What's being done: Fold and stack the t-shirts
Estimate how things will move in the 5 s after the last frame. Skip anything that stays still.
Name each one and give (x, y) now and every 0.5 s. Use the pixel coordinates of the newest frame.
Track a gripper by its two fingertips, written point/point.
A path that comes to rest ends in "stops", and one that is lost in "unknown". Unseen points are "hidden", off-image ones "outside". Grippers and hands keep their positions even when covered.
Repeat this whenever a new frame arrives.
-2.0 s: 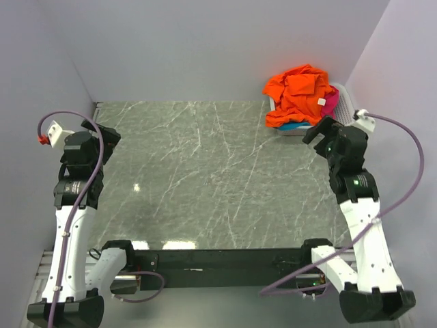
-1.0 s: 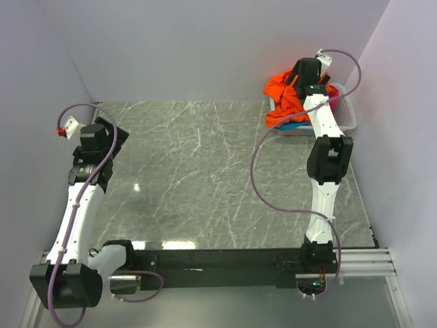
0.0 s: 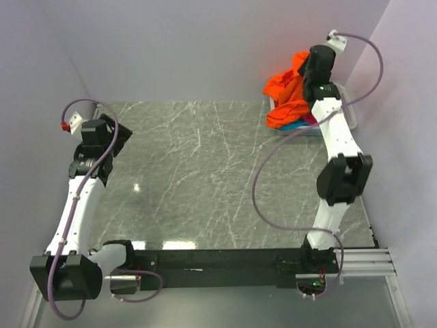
orange t-shirt: (294, 92) (246, 81) (222, 188) (226, 194) (226, 194) (226, 194) (225, 191) (225, 189) (224, 189) (225, 177) (215, 146)
robot's left gripper: (111, 148)/(126, 129) (111, 149)/(124, 129) (117, 167)/(131, 147) (147, 194)/(163, 177) (150, 212)/(167, 196) (148, 219)/(166, 203) (153, 228)/(172, 213) (166, 234)/(176, 226) (168, 229)/(169, 228) (159, 178)/(159, 178) (119, 117)/(119, 117)
robot's right gripper: (308, 62)/(308, 63) (259, 33)/(260, 33) (260, 136)/(268, 139) (259, 164)/(277, 171) (226, 232)/(243, 223) (232, 233)/(241, 228) (237, 216)/(237, 216) (254, 186)/(254, 186) (256, 184)/(256, 184) (267, 162)/(267, 162) (311, 104)/(311, 104)

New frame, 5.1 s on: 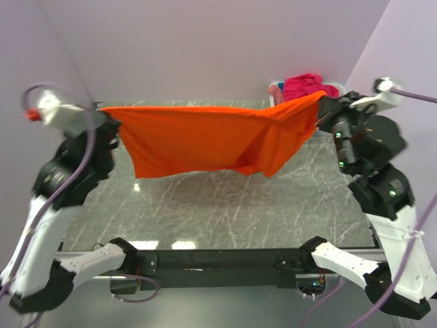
orange t-shirt: (212, 137) (201, 147) (200, 174) (199, 187) (198, 179) (198, 182) (196, 184) (196, 184) (196, 187) (195, 190) (195, 191)
robot's left gripper: (105, 111)/(105, 111) (56, 94)/(56, 94) (112, 87)/(112, 87) (144, 125)/(144, 125) (136, 127)/(136, 127) (133, 135)/(133, 135) (131, 132)/(131, 132) (130, 122)/(130, 122) (126, 139)/(126, 139) (119, 142)/(120, 142) (105, 160)/(126, 153)
robot's right gripper: (323, 95)/(323, 95) (384, 89)/(384, 89) (303, 74)/(303, 74) (244, 112)/(244, 112) (247, 115)/(247, 115) (255, 134)/(255, 134) (258, 147)/(258, 147) (259, 148)/(259, 148) (258, 165)/(258, 165) (257, 178)/(257, 178) (245, 201)/(255, 201)

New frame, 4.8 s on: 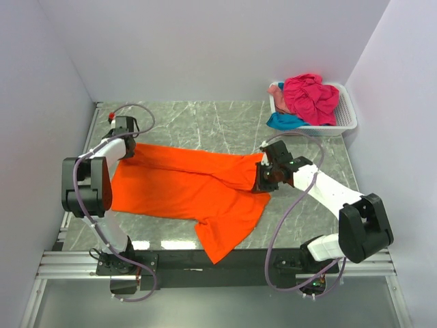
orange t-shirt: (195, 191) (195, 191) (195, 191) (199, 181) (199, 176) (199, 175) (199, 175) (199, 175) (199, 175) (199, 175) (198, 171)
robot's left gripper: (115, 158)/(122, 156) (107, 147)/(128, 137) (128, 160)/(147, 150) (131, 155)/(148, 143) (123, 156)/(139, 142) (109, 206)/(119, 186) (115, 198)/(117, 193) (116, 196)/(116, 196) (115, 194)/(115, 194) (115, 193)/(115, 193) (115, 186)/(115, 186)
robot's right gripper: (253, 192)/(253, 192) (241, 186)/(255, 186) (240, 165)/(256, 167) (242, 150)/(258, 154) (242, 140)/(258, 143) (245, 158)/(262, 162) (243, 162)/(261, 166) (224, 193)/(242, 188) (218, 237)/(230, 225) (232, 230)/(232, 230) (241, 203)/(241, 203)

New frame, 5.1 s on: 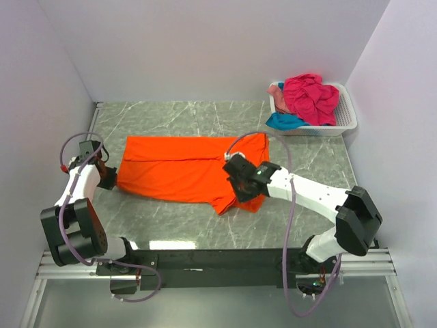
orange t-shirt: (198, 171) (198, 163) (196, 159) (197, 158) (197, 158) (197, 158) (197, 158) (197, 158) (196, 156) (194, 155) (188, 156)
robot's left gripper: (115, 183)/(115, 183) (117, 172)/(117, 172) (115, 164)/(115, 164) (120, 163)/(121, 161) (113, 161)/(121, 141) (123, 159)/(135, 140) (122, 167)/(134, 148) (129, 164)/(140, 146) (124, 146)/(135, 129) (136, 152)/(151, 138) (143, 182)/(158, 167)
robot's right gripper: (242, 198)/(242, 198) (250, 167)/(250, 167) (249, 149)/(249, 149) (249, 137)/(249, 137) (236, 132)/(254, 123) (220, 152)/(238, 150) (205, 142)/(222, 142) (211, 140)/(229, 140) (229, 157)/(248, 157) (236, 168)/(255, 171) (219, 140)/(236, 143)

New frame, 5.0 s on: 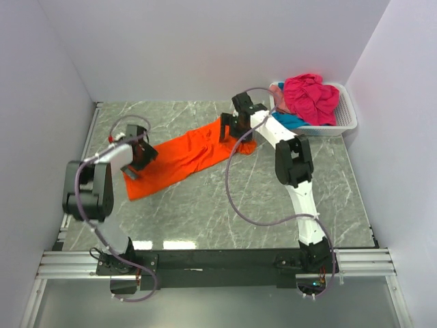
orange t-shirt: (187, 155) (200, 170) (199, 177) (199, 177) (200, 173) (201, 172) (201, 172) (201, 172) (201, 172) (201, 172) (201, 159)
robot's left gripper: (140, 179)/(155, 164) (194, 216)/(213, 203) (183, 216)/(204, 204) (155, 200)/(173, 184) (157, 210)/(175, 195) (165, 228)/(179, 217) (170, 233)/(170, 233) (171, 231)/(171, 231) (170, 232)/(170, 232) (170, 232)/(170, 232) (177, 193)/(177, 193)
robot's right gripper: (220, 142)/(238, 144) (205, 123)/(221, 129) (207, 112)/(226, 115) (198, 141)/(217, 142) (205, 130)/(222, 135) (208, 124)/(226, 128) (212, 142)/(232, 142) (209, 233)/(223, 218) (214, 243)/(222, 234) (218, 238)/(218, 238) (218, 199)/(218, 199)

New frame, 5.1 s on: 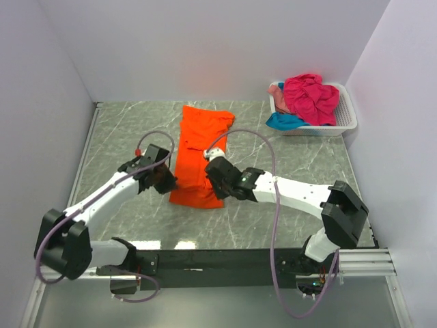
orange t-shirt: (201, 156) (201, 150) (201, 148) (201, 148) (201, 148) (202, 148) (202, 149) (204, 162) (203, 155) (202, 149) (203, 147)
robot's left gripper: (177, 186)/(177, 186) (181, 157)/(181, 157) (184, 150)/(184, 150) (172, 155)/(188, 141) (166, 180)/(183, 166) (171, 189)/(181, 181) (178, 182)/(178, 182) (179, 210)/(179, 210) (178, 169)/(178, 169) (178, 136)/(178, 136) (185, 127)/(187, 125)
robot's right gripper: (218, 190)/(218, 190) (221, 166)/(221, 166) (222, 157)/(222, 157) (219, 155)/(229, 153) (223, 174)/(236, 172) (217, 191)/(226, 189) (221, 190)/(221, 190) (228, 213)/(228, 213) (230, 176)/(230, 176) (229, 148)/(229, 148) (230, 139)/(232, 139)

